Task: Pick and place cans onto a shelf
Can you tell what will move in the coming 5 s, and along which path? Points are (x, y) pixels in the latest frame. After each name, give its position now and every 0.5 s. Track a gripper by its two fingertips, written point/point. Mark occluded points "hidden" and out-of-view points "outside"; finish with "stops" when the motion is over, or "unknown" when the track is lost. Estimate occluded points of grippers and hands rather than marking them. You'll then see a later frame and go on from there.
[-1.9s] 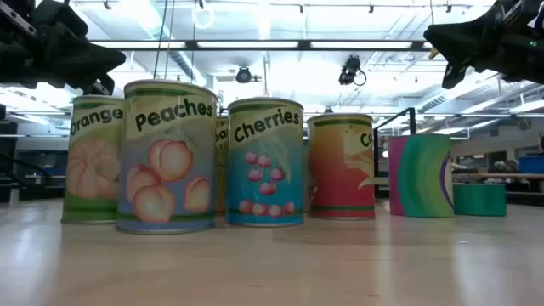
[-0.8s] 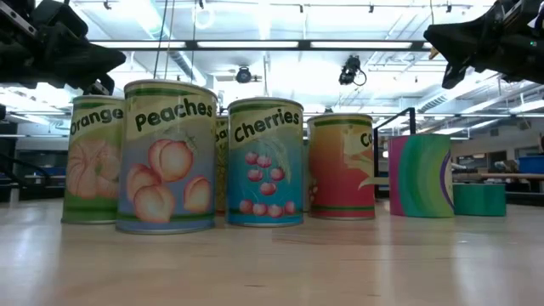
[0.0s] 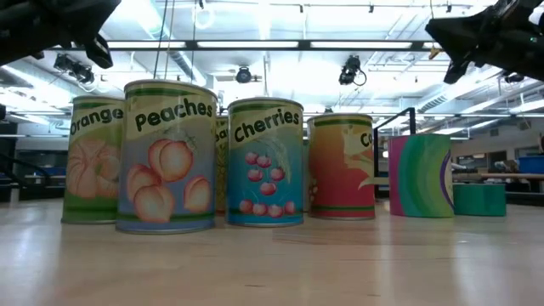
red corn can: (342, 167) (342, 167) (342, 167) (342, 167) (342, 167) (342, 167) (342, 167) (342, 167) (340, 166) (340, 157) (344, 112)
robot's left gripper: outside (132, 17)/(127, 10) (153, 47)/(140, 27) (158, 42)/(144, 21) (158, 39)/(144, 17) (159, 41)/(147, 20) (159, 41)/(147, 20) (159, 45)/(147, 25) (159, 46)/(147, 27) (160, 30)/(153, 9) (160, 31)/(154, 13)
robot's right gripper: (428, 22)/(425, 26) (436, 7)/(433, 11) (395, 47)/(393, 51) (375, 8)/(373, 13) (335, 58)/(334, 61) (343, 91)/(341, 94) (369, 91)/(343, 100) (387, 137)/(352, 140) (350, 138)/(323, 139) (334, 137)/(320, 140) (336, 80)/(329, 93)

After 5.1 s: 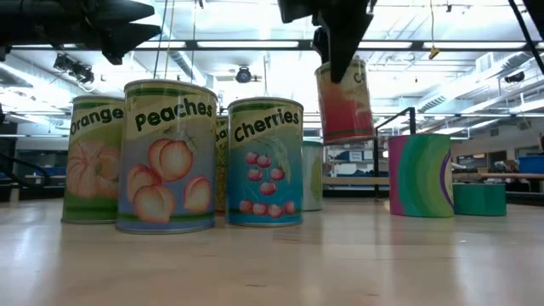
red corn can: (345, 102) (337, 132) (345, 136) (353, 140) (360, 149) (369, 151) (371, 151) stops
robot's left gripper: (160, 30)/(154, 13) (160, 34)/(157, 19) (160, 35)/(157, 20) (160, 40)/(157, 25) (161, 41)/(157, 26) (161, 41)/(157, 26) (161, 41)/(157, 26) (161, 41)/(157, 26) (161, 41)/(157, 26) (161, 41)/(157, 26) (161, 50)/(158, 37)
robot's right gripper: (333, 84)/(327, 91) (329, 123)/(333, 121) (334, 132)/(347, 134) (337, 131)/(353, 131) (345, 144)/(362, 143) (356, 148)/(375, 145) (350, 132)/(369, 130) (340, 130)/(359, 127) (351, 138)/(368, 131) (337, 125)/(353, 120) (276, 72)/(282, 85)

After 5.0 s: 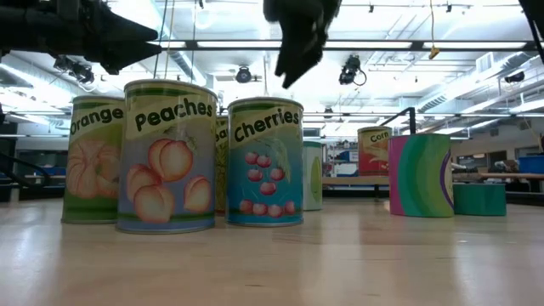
green oranges can: (104, 160) (104, 160) (104, 160) (104, 160) (104, 160) (104, 160) (100, 160) (96, 165) (136, 178) (143, 181) (148, 172)
lavender peaches can: (167, 157) (167, 157) (167, 157) (167, 157) (167, 157) (167, 157) (173, 157) (197, 155) stops
robot's left gripper: (161, 50)/(158, 37) (161, 48)/(153, 32) (151, 72)/(134, 50) (136, 67)/(108, 41) (132, 75)/(101, 51) (136, 93)/(110, 68) (126, 128)/(102, 108) (92, 148)/(55, 133) (126, 116)/(110, 105) (153, 152)/(148, 147) (142, 184)/(134, 187)
robot's right gripper: (276, 72)/(282, 85) (261, 53)/(269, 76) (237, 52)/(250, 77) (228, 48)/(241, 74) (243, 52)/(251, 73) (301, 70)/(292, 87) (356, 136)/(331, 135) (354, 131)/(327, 121) (342, 125)/(319, 117) (323, 93)/(305, 94) (323, 104)/(305, 103)

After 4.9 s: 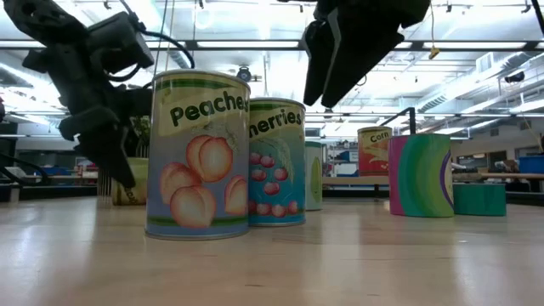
green oranges can: (144, 181) (161, 135) (172, 107) hidden hidden hidden (280, 102) (284, 102) (292, 103) (297, 92) (288, 56)
robot's left gripper: (144, 181)/(136, 185) (144, 152)/(137, 146) (193, 107)/(191, 97) (227, 119)/(228, 111) (232, 117)/(228, 113) (233, 114)/(235, 113) (251, 105)/(253, 102) (254, 102)/(256, 99) (262, 92)/(263, 87) (245, 83)/(247, 77) (251, 75)/(253, 68)
robot's right gripper: (326, 105)/(307, 104) (337, 100)/(317, 99) (346, 72)/(332, 79) (354, 84)/(342, 87) (297, 82)/(299, 81) (266, 112)/(271, 97) (276, 125)/(278, 106) (276, 123)/(278, 107) (287, 131)/(287, 115) (308, 120)/(308, 109) (284, 66)/(284, 68)

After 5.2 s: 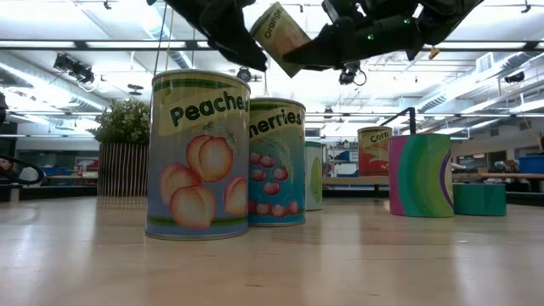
green oranges can: (283, 39) (292, 44) (294, 30) (295, 16) (298, 13) (300, 10) (303, 8) (286, 27) (265, 48) (262, 58) (275, 53)
robot's left gripper: (263, 68)/(264, 60) (264, 51)/(265, 42) (281, 29)/(285, 12) (289, 2)/outside (289, 4)/outside (298, 10)/outside (300, 9)/outside (290, 21)/(292, 8) (261, 52)/(258, 40) (265, 64)/(263, 56) (276, 56)/(276, 50)
robot's right gripper: (283, 58)/(281, 62) (290, 61)/(289, 67) (291, 37)/(289, 45) (292, 31)/(288, 40) (293, 21)/(289, 31) (293, 18)/(290, 28) (292, 23)/(289, 33) (281, 63)/(285, 69) (281, 54)/(282, 61) (273, 27)/(274, 39) (272, 27)/(274, 38)

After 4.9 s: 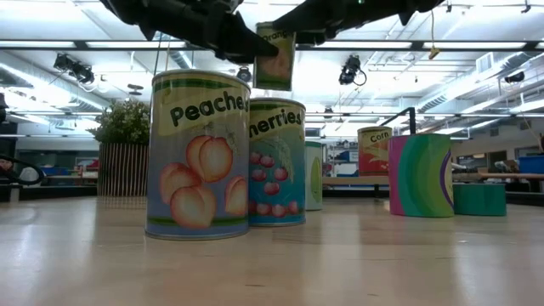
green oranges can: (275, 56) (279, 42) (279, 43) (279, 45) (279, 52) (268, 76) (256, 93) hidden hidden hidden hidden
robot's left gripper: (275, 58)/(275, 52) (279, 44)/(280, 37) (279, 45)/(280, 39) (277, 49)/(281, 39) (258, 45)/(262, 40) (232, 73)/(229, 64) (208, 62)/(202, 50) (186, 61)/(177, 46) (181, 58)/(170, 42) (183, 71)/(172, 53) (183, 70)/(172, 52)
robot's right gripper: (272, 27)/(274, 38) (272, 22)/(272, 32) (272, 22)/(271, 31) (272, 22)/(271, 31) (274, 28)/(273, 37) (259, 61)/(261, 67) (242, 83)/(247, 90) (240, 104)/(247, 112) (235, 105)/(243, 113) (234, 130)/(243, 136) (240, 140)/(250, 146)

